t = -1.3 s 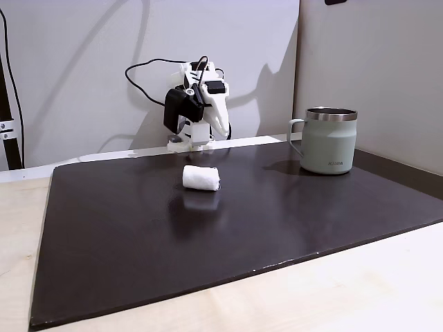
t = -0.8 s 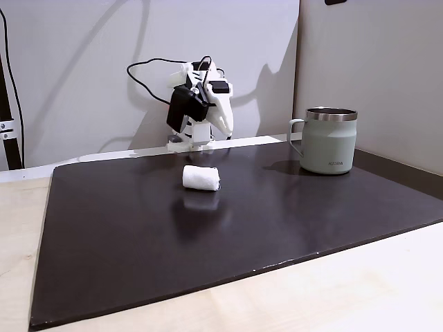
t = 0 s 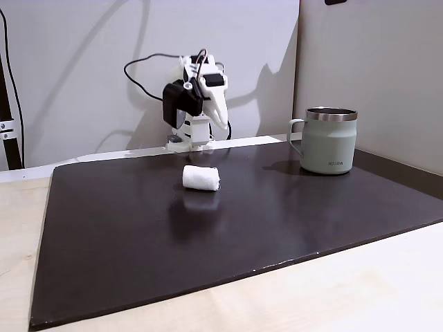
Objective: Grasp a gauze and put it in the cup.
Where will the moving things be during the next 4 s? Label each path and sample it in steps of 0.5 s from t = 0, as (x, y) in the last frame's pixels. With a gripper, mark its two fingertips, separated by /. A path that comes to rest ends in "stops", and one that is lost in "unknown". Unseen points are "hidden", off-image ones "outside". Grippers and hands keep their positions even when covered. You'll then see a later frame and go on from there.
white gauze roll: (201, 178) (201, 178) (201, 178) (201, 178) (202, 176) (220, 142) (264, 74) (308, 70) (327, 90)
white robot gripper: (226, 129)/(223, 128) (214, 140)/(217, 141) (203, 152)/(211, 153) (199, 172)/(209, 168) (199, 184)/(207, 177) (219, 150)/(221, 147) (269, 79)/(262, 78) (316, 72)/(307, 74) (337, 94)/(327, 94)

